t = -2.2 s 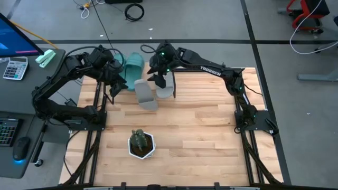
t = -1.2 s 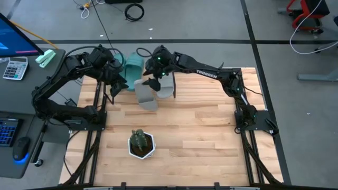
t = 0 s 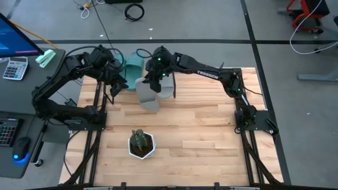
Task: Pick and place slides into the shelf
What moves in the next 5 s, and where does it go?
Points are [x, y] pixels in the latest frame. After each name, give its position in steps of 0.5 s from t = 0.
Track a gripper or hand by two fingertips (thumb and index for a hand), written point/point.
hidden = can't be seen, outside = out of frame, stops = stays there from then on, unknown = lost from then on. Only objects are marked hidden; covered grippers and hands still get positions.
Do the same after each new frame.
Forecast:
light gray slide sandal: [147, 95] [146, 83] [147, 77] [148, 78] [148, 81] [148, 80] [148, 77] [150, 76] [150, 78] stops
robot's right gripper: [143, 82]/[143, 80] [146, 68]/[146, 66] [148, 59]/[149, 58] [150, 63]/[151, 61] [150, 62]/[150, 61] [149, 60]/[150, 59] [151, 57]/[151, 56] [156, 60]/[157, 59] [158, 62]/[159, 60] [157, 62]/[160, 56] [154, 63]/[155, 63]

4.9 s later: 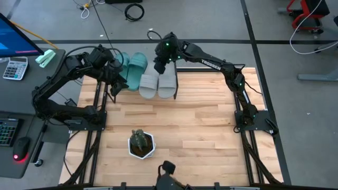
robot's left gripper: [127, 82]/[129, 86] [127, 82]/[129, 86] [133, 75]/[134, 80] [137, 67]/[138, 69] [136, 70]/[136, 71] [137, 71]/[137, 71] [130, 79]/[130, 79] [127, 88]/[127, 88] [123, 91]/[123, 91] [121, 93]/[121, 93] [124, 97]/[124, 97]
robot's right gripper: [154, 60]/[155, 58] [154, 74]/[154, 74] [158, 68]/[158, 68] [172, 65]/[172, 65] [189, 77]/[189, 77] [200, 84]/[200, 84] [199, 84]/[199, 84] stops

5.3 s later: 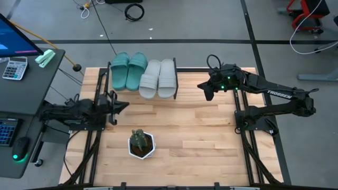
robot's right gripper: [197, 86]/[197, 86] [199, 87]/[199, 87] [199, 87]/[199, 87] [205, 93]/[205, 93] [216, 86]/[216, 86] [218, 85]/[218, 85] [216, 92]/[216, 92] [212, 100]/[212, 100] [209, 107]/[209, 107] [212, 107]/[212, 107] [212, 111]/[212, 111]

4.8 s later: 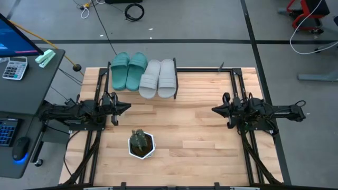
human hand: outside outside outside outside outside outside outside outside [12, 149]/[22, 149] [11, 154]/[20, 147] [11, 149]/[17, 142]

